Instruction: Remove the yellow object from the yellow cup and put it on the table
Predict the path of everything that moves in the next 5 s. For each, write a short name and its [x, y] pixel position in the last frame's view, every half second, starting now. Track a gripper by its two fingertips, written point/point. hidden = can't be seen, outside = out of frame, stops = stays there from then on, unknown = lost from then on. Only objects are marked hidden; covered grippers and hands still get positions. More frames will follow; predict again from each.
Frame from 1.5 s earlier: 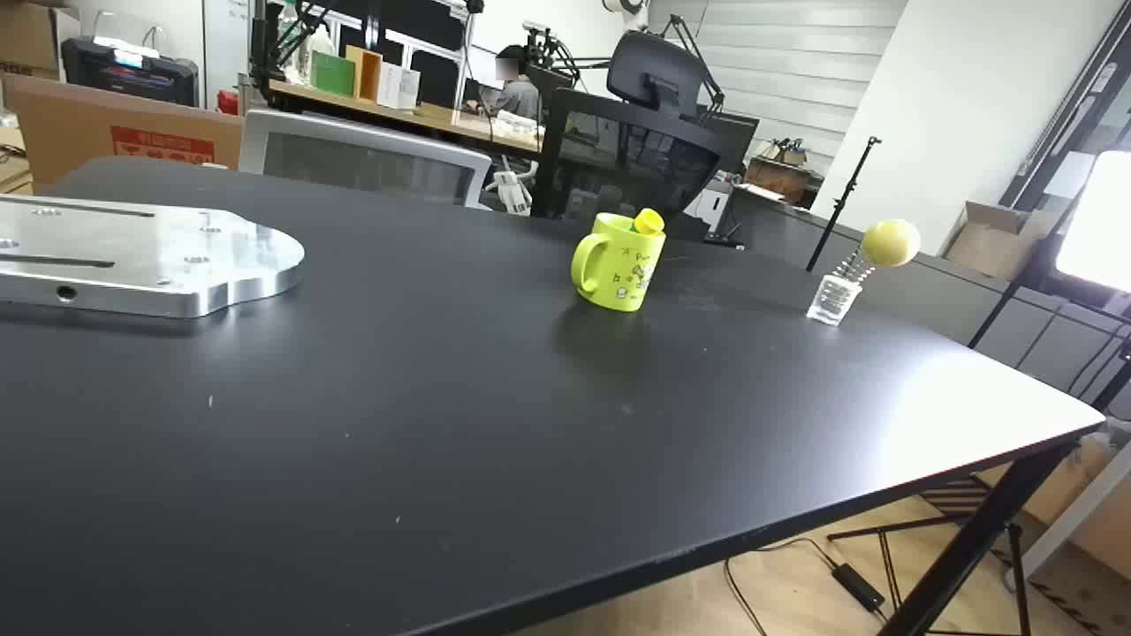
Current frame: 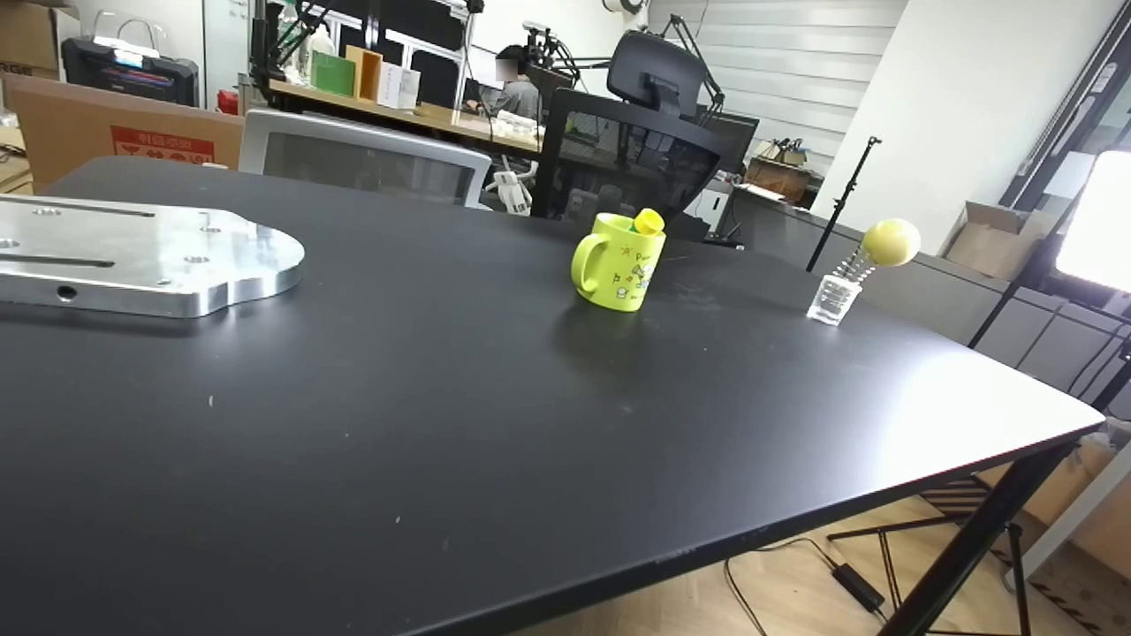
green and yellow glue stick: [626, 253] [626, 253] [626, 253] [626, 253] [626, 253] [630, 246] [641, 216] [680, 197] [828, 231] [969, 268] [988, 344]
black robot gripper: outside [725, 39]/[779, 65] [708, 74]/[763, 97] [684, 115]/[741, 135] [653, 184]/[706, 200] [634, 211]/[672, 222] [649, 179]/[682, 191] [691, 160]/[721, 172] [839, 191]/[872, 201] [979, 227]/[1015, 234] [995, 306]/[1030, 311]

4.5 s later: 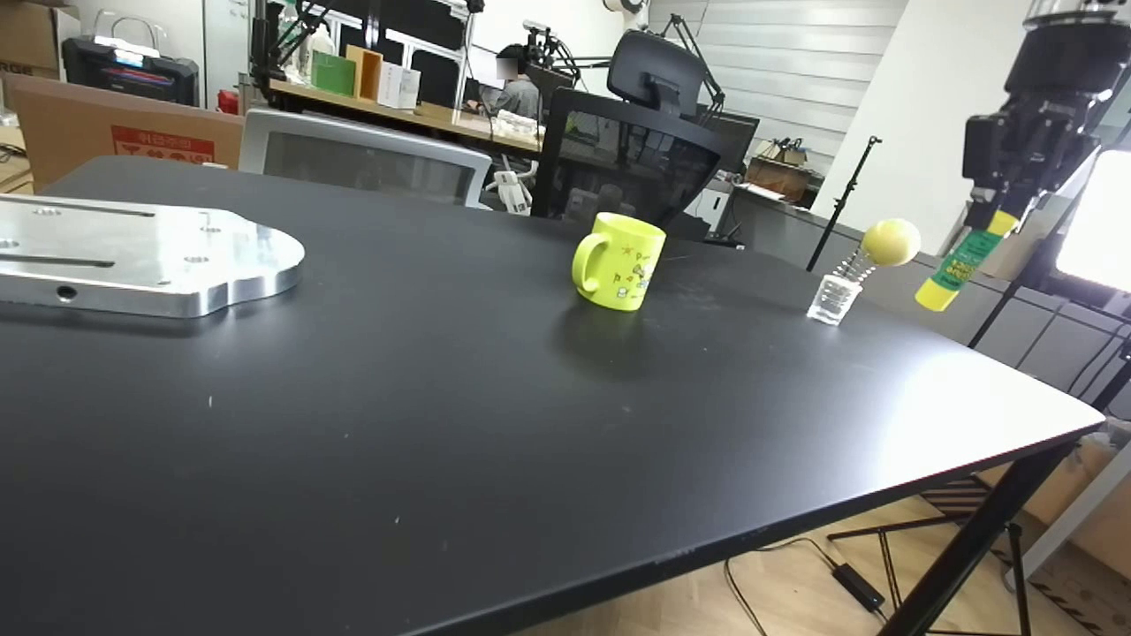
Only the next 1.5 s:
green and yellow glue stick: [967, 261] [989, 341] [972, 370] [963, 373]
black robot gripper: [977, 221]/[1013, 228] [996, 303]/[1032, 308] [979, 333]/[1017, 339] [967, 334]/[1016, 345]

